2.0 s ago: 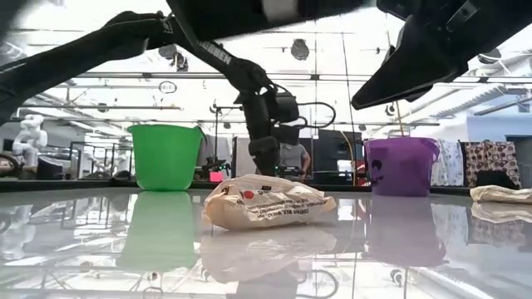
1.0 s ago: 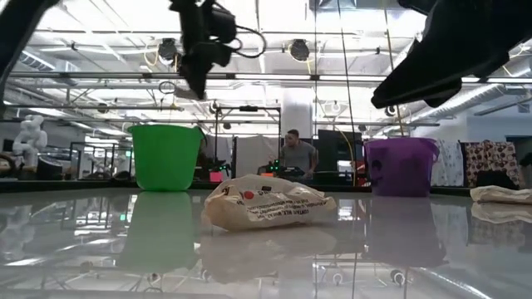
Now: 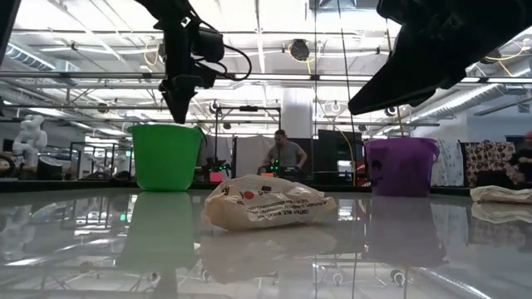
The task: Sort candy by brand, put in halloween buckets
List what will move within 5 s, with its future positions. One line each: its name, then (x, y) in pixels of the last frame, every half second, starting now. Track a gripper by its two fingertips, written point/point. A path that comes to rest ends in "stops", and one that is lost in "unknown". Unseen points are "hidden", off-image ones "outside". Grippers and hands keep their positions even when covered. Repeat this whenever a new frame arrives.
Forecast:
cream candy packet: (504, 195) (504, 195) (504, 195) (504, 195) (477, 184) (450, 173) (403, 147) (297, 77) (297, 82) stops
robot's left gripper: (176, 121)/(180, 122) (163, 109)/(166, 106) (187, 63)/(180, 52) (166, 122)/(146, 113) (168, 109)/(144, 95) (167, 99)/(140, 83) (175, 111)/(149, 97) (209, 60)/(181, 45) (280, 80)/(269, 60) (288, 81)/(282, 63) (290, 69)/(283, 48)
robot's right gripper: (349, 110)/(349, 113) (422, 66)/(417, 83) (422, 104)/(423, 104) (478, 167)/(491, 156) (497, 211)/(512, 197) (503, 205)/(507, 202) (400, 161)/(402, 161) (290, 78)/(290, 81) (292, 83)/(292, 85) stops

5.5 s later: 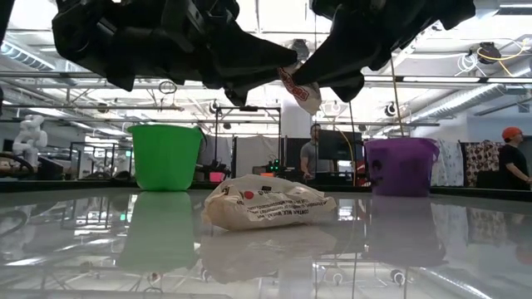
cream candy packet: (300, 86) (269, 80) (217, 82) (163, 103) (160, 125) hidden hidden hidden hidden hidden hidden
robot's left gripper: (294, 66)/(292, 58) (292, 54)/(291, 48) (210, 68)/(210, 66) (171, 91)/(174, 93) (164, 113)/(168, 116) (184, 96)/(187, 90) (194, 33)/(172, 11) (211, 32)/(157, 0) (272, 32)/outside (292, 109)/(166, 79) (229, 202)/(115, 223)
robot's right gripper: (294, 82)/(293, 85) (293, 73)/(291, 80) (306, 104)/(310, 113) (295, 87)/(300, 101) (316, 63)/(316, 82) (325, 68)/(325, 86) (322, 101)/(323, 113) (323, 101)/(324, 114) (322, 102)/(324, 114) (318, 99)/(322, 112) (315, 96)/(321, 109)

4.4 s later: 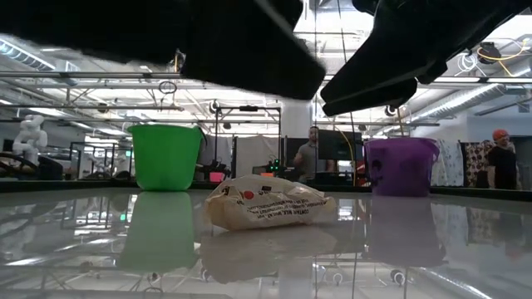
cream candy packet: (266, 203) (266, 203) (267, 203) (268, 203) (264, 203) (261, 203) (243, 179) (192, 79) (168, 86) (164, 93) hidden
robot's left gripper: (302, 79)/(159, 36) (247, 179)/(137, 189) (214, 232)/(99, 266) (249, 147)/(178, 147) (253, 185)/(203, 211) (245, 192)/(208, 210) (226, 176)/(225, 177) (170, 58)/(169, 58) (158, 73)/(158, 73) (175, 102)/(175, 102) (175, 113)/(179, 112)
robot's right gripper: (322, 101)/(323, 114) (314, 95)/(321, 110) (315, 98)/(319, 109) (307, 100)/(312, 108) (310, 98)/(315, 110) (310, 98)/(315, 110) (310, 98)/(315, 109) (311, 96)/(315, 109) (299, 98)/(309, 107) (294, 102)/(305, 109) (295, 103)/(306, 112)

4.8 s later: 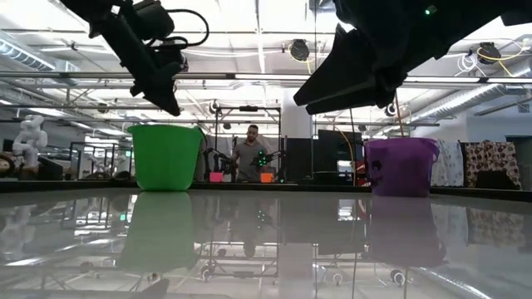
robot's left gripper: (176, 114)/(177, 114) (174, 98)/(178, 96) (174, 71)/(173, 62) (155, 78)/(152, 68) (153, 95)/(150, 86) (155, 95)/(152, 88) (154, 98)/(151, 91) stops
robot's right gripper: (295, 103)/(306, 112) (293, 101)/(304, 109) (310, 20)/(313, 36) (358, 21)/(358, 22) (400, 67)/(400, 67) (408, 103)/(408, 103) (414, 97)/(414, 97) (416, 124)/(416, 124) (429, 99)/(429, 99) (432, 89)/(432, 89) (432, 89)/(432, 89)

